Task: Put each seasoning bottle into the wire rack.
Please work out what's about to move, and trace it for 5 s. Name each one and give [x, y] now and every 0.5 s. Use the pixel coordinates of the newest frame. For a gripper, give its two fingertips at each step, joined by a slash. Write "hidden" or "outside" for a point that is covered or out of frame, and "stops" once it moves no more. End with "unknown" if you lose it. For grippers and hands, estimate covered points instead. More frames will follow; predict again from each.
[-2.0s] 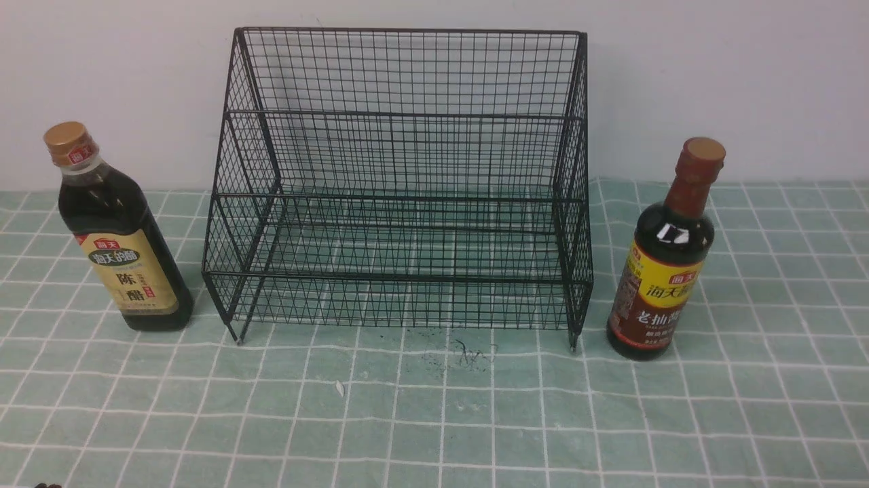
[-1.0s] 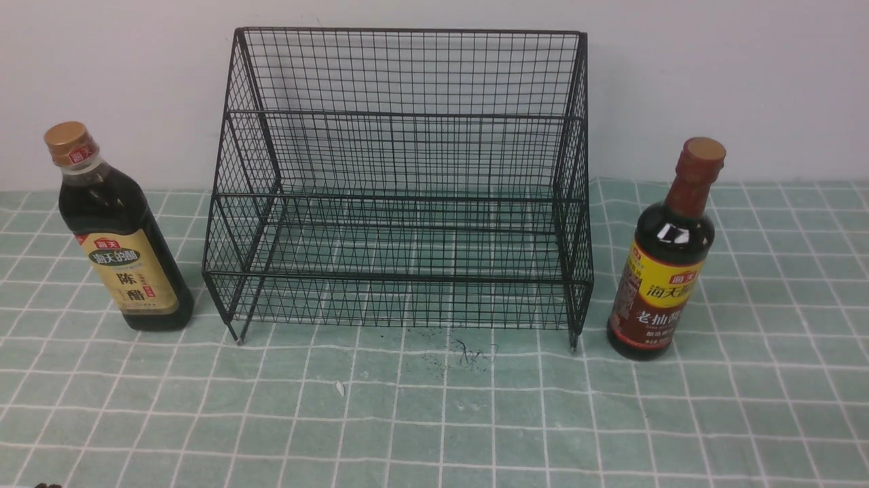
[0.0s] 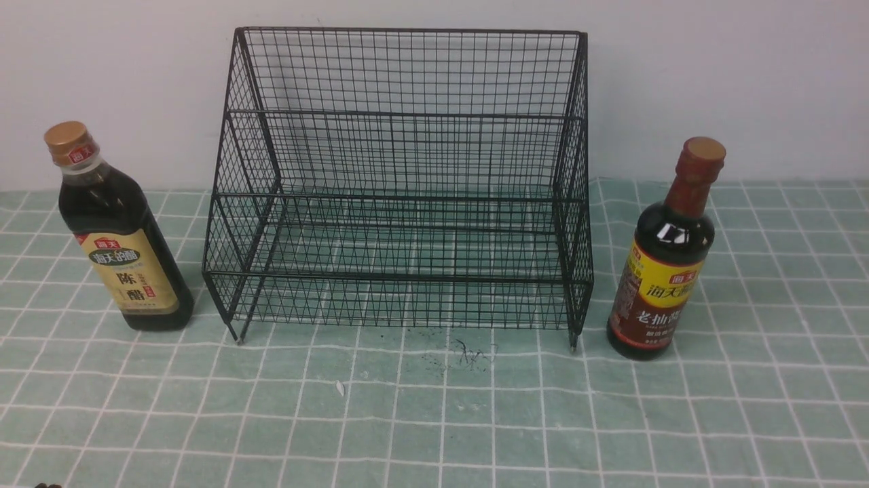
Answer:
soy sauce bottle with yellow and brown label: [665, 258] [665, 258] [659, 222] [640, 116] [587, 75] [544, 87] [533, 138] [530, 168] stops
robot's right gripper: outside [674, 160]/[742, 143] [665, 190]/[695, 182] [726, 18]/[764, 5] outside outside [510, 44]/[538, 36] [509, 57]/[552, 47] outside outside outside

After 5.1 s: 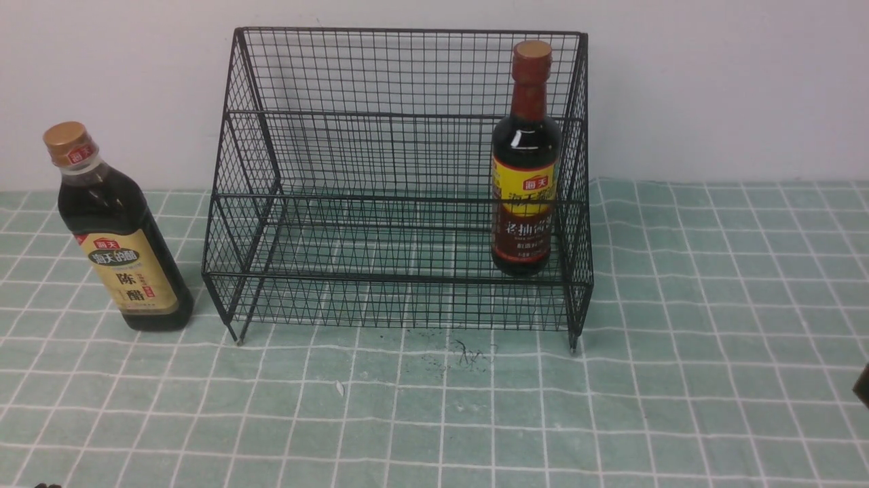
vinegar bottle with beige label: [119, 235] [119, 235] [119, 235] [119, 235] [119, 235] [119, 235] [119, 235] [115, 222] [109, 206] [103, 190] [165, 58]
robot's left gripper: outside outside outside outside outside outside outside [34, 90]/[90, 80] [65, 143]/[106, 136] [63, 63]/[104, 61] outside

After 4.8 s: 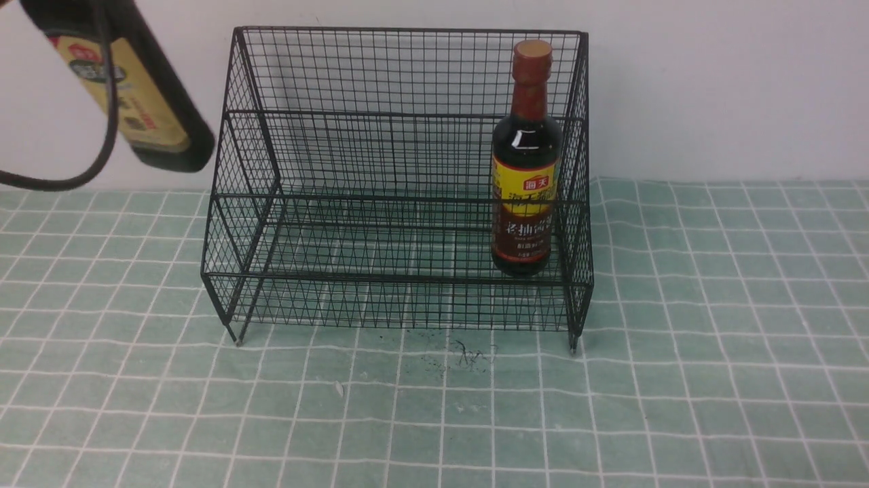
vinegar bottle with beige label: [111, 52] [244, 68] [258, 118] [266, 145] [271, 155] [274, 155] [277, 156] [281, 158] stops
robot's left gripper: outside outside outside [234, 32]/[267, 27] [238, 43]/[273, 39] [227, 31]/[277, 29] outside [349, 115]/[349, 115] [118, 220]/[118, 220] outside outside

